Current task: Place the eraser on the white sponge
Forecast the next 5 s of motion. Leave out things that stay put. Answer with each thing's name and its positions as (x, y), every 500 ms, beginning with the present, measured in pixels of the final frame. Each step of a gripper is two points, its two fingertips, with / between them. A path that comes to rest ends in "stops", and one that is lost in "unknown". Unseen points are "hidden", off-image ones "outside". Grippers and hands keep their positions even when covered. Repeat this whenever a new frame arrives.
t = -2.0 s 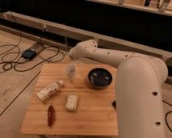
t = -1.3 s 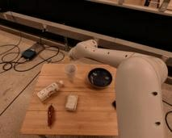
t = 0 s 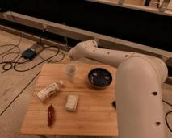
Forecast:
robot's right gripper: (63, 64)/(71, 55) (63, 64)/(71, 55) (65, 64)/(73, 55) (80, 67)/(88, 58) (91, 73)/(102, 66) (99, 82)/(112, 77) (103, 91)/(116, 87) (109, 97)/(122, 93) (113, 99)/(127, 96) (115, 101)/(129, 100) (114, 104)/(128, 103)

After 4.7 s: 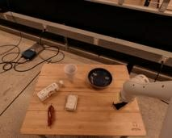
black rectangular eraser: (122, 102) (122, 102) (122, 102) (122, 102) (122, 98) (121, 94) (121, 91) (122, 90) stops
robot's right gripper: (114, 103)/(129, 101) (113, 105)/(127, 105) (114, 106)/(129, 106) (114, 105)/(128, 104) (113, 101)/(126, 101) (113, 96)/(126, 94) (113, 94)/(126, 92) (113, 92)/(127, 92) (112, 89)/(125, 90) (113, 87)/(126, 89) (111, 87)/(125, 88)

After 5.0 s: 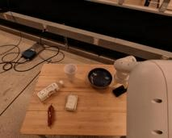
black rectangular eraser: (121, 90) (121, 90) (121, 91) (121, 90) (121, 90) (121, 89) (120, 86) (109, 83) (94, 82) (81, 84) (77, 89)
robot's right gripper: (111, 87)/(125, 88) (112, 91)/(126, 91) (114, 94)/(128, 94) (115, 93)/(129, 94) (114, 91)/(128, 92) (119, 91)/(125, 92) (119, 88)/(120, 88) (111, 83)/(112, 83) (92, 82)/(93, 81) (81, 85)/(82, 85) (78, 90)/(79, 89)

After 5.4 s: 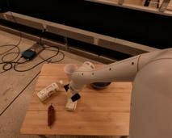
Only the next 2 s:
black rectangular eraser: (72, 93) (71, 98) stops
robot's right gripper: (73, 94)/(73, 94) (71, 99)/(72, 99) (70, 103)/(74, 98) (65, 106)/(77, 94) (65, 106)/(77, 94)

